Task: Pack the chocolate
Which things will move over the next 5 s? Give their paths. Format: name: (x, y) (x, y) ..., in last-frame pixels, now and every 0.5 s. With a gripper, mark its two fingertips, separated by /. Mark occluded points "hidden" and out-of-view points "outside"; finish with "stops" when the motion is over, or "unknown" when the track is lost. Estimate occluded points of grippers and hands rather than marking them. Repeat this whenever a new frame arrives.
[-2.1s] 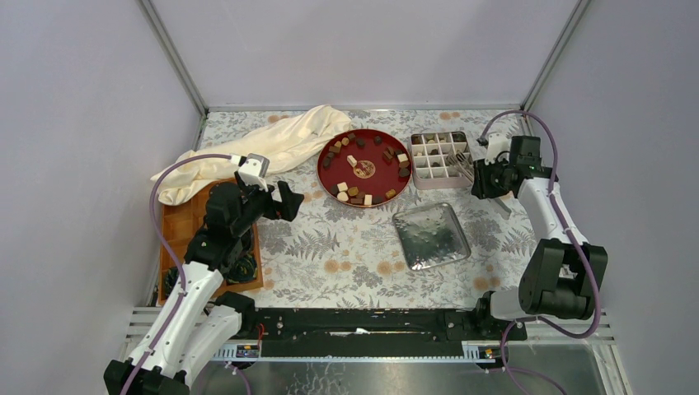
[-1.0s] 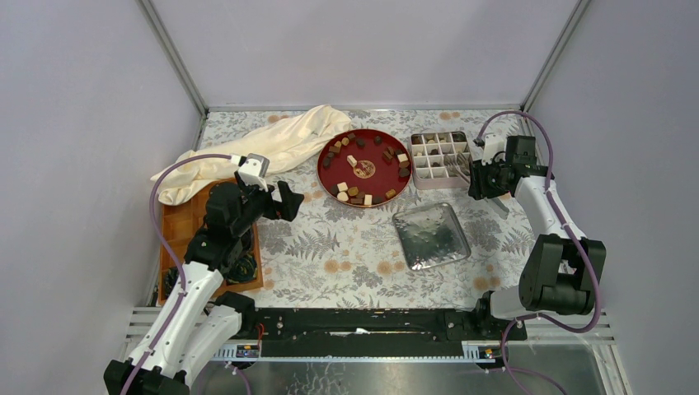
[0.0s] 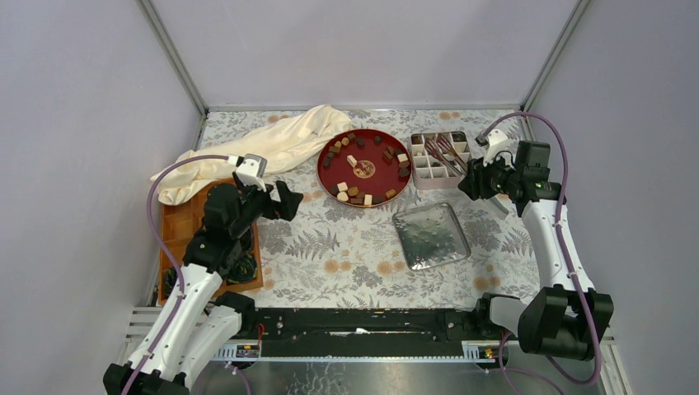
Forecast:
metal tongs: (465, 175) (462, 161) (429, 151) (407, 151) (397, 153) (393, 155) (391, 156) (389, 155) (398, 157) (413, 160) (429, 163)
dark chocolate piece: (360, 142) (360, 142) (360, 142) (360, 142) (360, 142) (360, 142) (360, 142) (359, 141) (366, 141) (379, 142) (392, 143)
robot's left gripper: (276, 187)/(303, 194) (288, 160)/(312, 167) (293, 143)/(317, 149) (304, 124)/(328, 128) (291, 128)/(313, 126) (294, 130)/(313, 125) stops
robot's right gripper: (459, 185)/(469, 180) (455, 174)/(465, 168) (425, 165)/(433, 157) (401, 159)/(409, 151) (395, 156)/(402, 150) (386, 164)/(394, 157) (388, 163)/(395, 156) (386, 164)/(393, 157) (385, 161)/(391, 156) (392, 168)/(398, 163) (413, 177)/(418, 173)

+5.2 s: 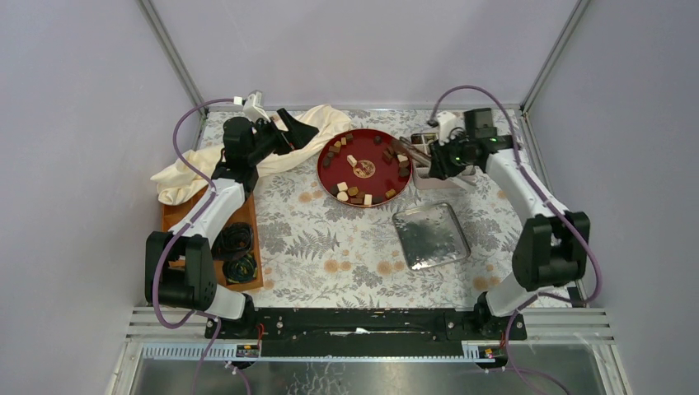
metal tongs: (435, 164) (454, 170) (474, 177) (493, 183) (491, 175) (491, 164) stops
dark chocolate piece: (398, 143) (422, 148) (447, 154) (472, 159) hidden hidden hidden hidden hidden hidden hidden
robot's left gripper: (297, 133)/(314, 127) (298, 133)/(316, 127) (299, 134)/(317, 128) (300, 134)/(318, 128) (302, 134)/(319, 129) (359, 160)/(381, 163) (387, 149)/(400, 148) (390, 156)/(404, 155) (398, 156)/(406, 155) (398, 159)/(409, 158) (409, 147)/(418, 145)
robot's right gripper: (431, 174)/(437, 170) (483, 188)/(491, 186) (486, 191)/(494, 190) (484, 193)/(494, 192) (483, 191)/(494, 189) (477, 161)/(487, 160) (481, 167)/(491, 167) stops

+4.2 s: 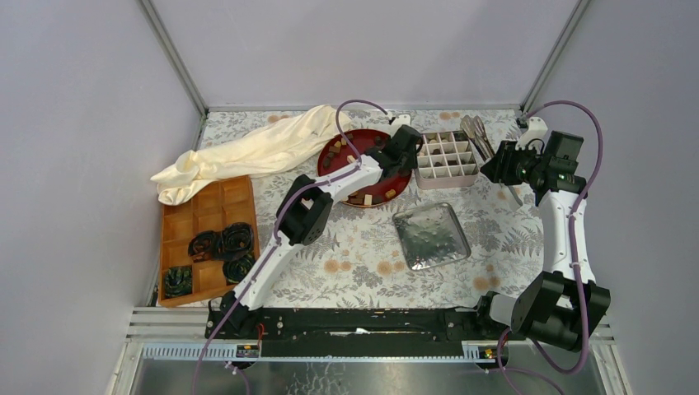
compartmented chocolate box: (444, 159) (445, 159) (446, 159) (448, 159) (448, 168) (448, 170) (446, 172) (444, 174) (442, 175) (425, 172) (375, 199)
robot's left gripper: (399, 157)/(407, 157) (403, 152)/(416, 150) (407, 149)/(416, 148) (410, 158)/(415, 157) (411, 159)/(411, 159) (410, 160)/(416, 161) (410, 162)/(415, 163) (410, 162)/(410, 162) (405, 161)/(405, 161) (388, 160)/(388, 160) (339, 187)/(339, 187)

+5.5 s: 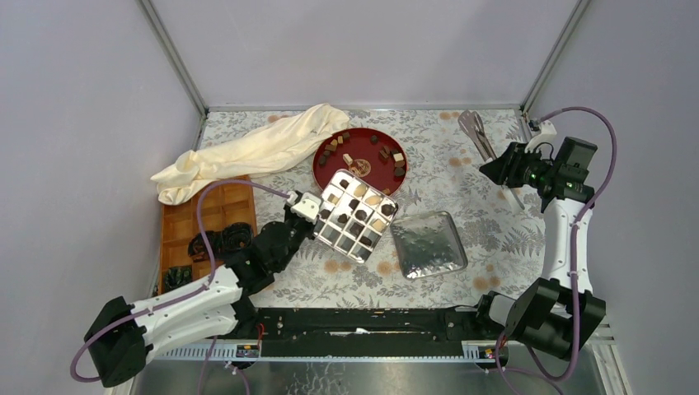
metal tongs: (491, 158) (489, 161) (487, 163) (484, 163) (463, 166) (411, 173) (386, 166) (379, 162) (378, 162) (382, 175) (371, 204)
compartmented chocolate box: (354, 216) (350, 228) (349, 237) (344, 240) stops
white chocolate piece: (347, 159) (347, 159) (347, 159) (347, 159) (347, 159) (347, 159) (347, 159) (347, 159) (347, 159) (338, 170) (316, 204)
robot's left gripper: (319, 202)/(319, 202) (316, 212)/(316, 212) (318, 220)/(318, 220) (312, 228)/(312, 228) (309, 228)/(324, 230) (305, 192)/(334, 203) (276, 180)/(302, 180) (266, 178)/(294, 180) (266, 178)/(294, 180) (265, 179)/(293, 180) (252, 181)/(282, 182)
robot's right gripper: (482, 167)/(490, 167) (480, 169)/(488, 169) (478, 170)/(486, 169) (474, 170)/(482, 169) (459, 173)/(466, 171) (404, 184)/(410, 177) (384, 176)/(391, 170) (378, 170)/(386, 164) (378, 170)/(380, 169) (387, 182)/(390, 177) (375, 214)/(375, 208)

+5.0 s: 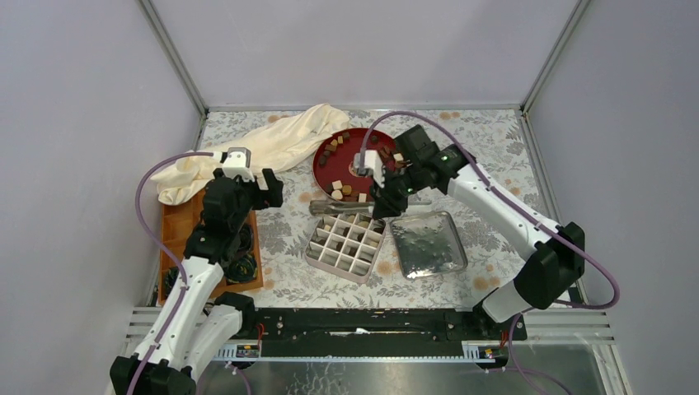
metal tongs: (369, 206) (360, 224) (356, 232) (359, 225) (384, 192) (420, 167) (417, 165) (415, 164) (412, 161) (410, 163) (407, 175)
white chocolate piece: (315, 207) (312, 235) (311, 249) stops
brown chocolate piece: (382, 155) hidden hidden hidden hidden (382, 155) (382, 155) (382, 155) (382, 155) (377, 154) (363, 163)
robot's right gripper: (373, 216)/(374, 210) (364, 240)/(364, 234) (364, 240)/(363, 234) (363, 241)/(362, 229) (390, 198)/(393, 189) (418, 178)/(425, 172) (416, 176)/(424, 170) (413, 176)/(421, 170) (411, 173)/(418, 169) (409, 172)/(413, 169) (408, 183)/(412, 179)

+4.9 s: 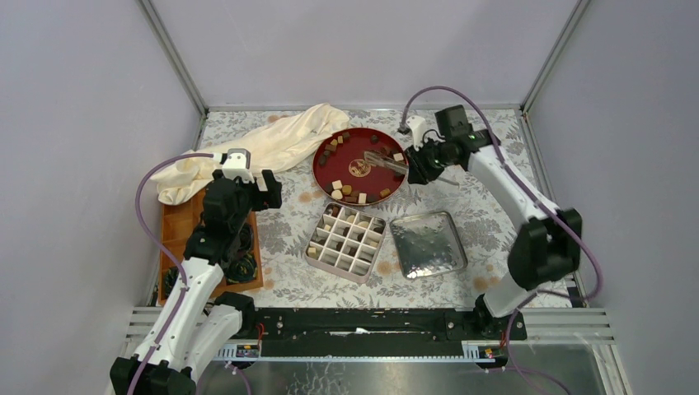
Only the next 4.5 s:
metal tongs: (411, 170) (386, 206) (376, 231) (377, 238) (379, 238) (379, 238) (382, 228) (424, 175) (424, 157) (420, 155)
brown chocolate piece: (367, 157) (334, 205) (324, 240) (327, 251) stops
robot's right gripper: (409, 181)/(413, 177) (391, 211)/(391, 205) (382, 240)/(381, 234) (385, 244)/(384, 237) (385, 244)/(384, 237) (385, 245)/(384, 236) (387, 239)/(386, 230) (422, 185)/(428, 179) (420, 166)/(427, 162) (414, 169)/(421, 165)

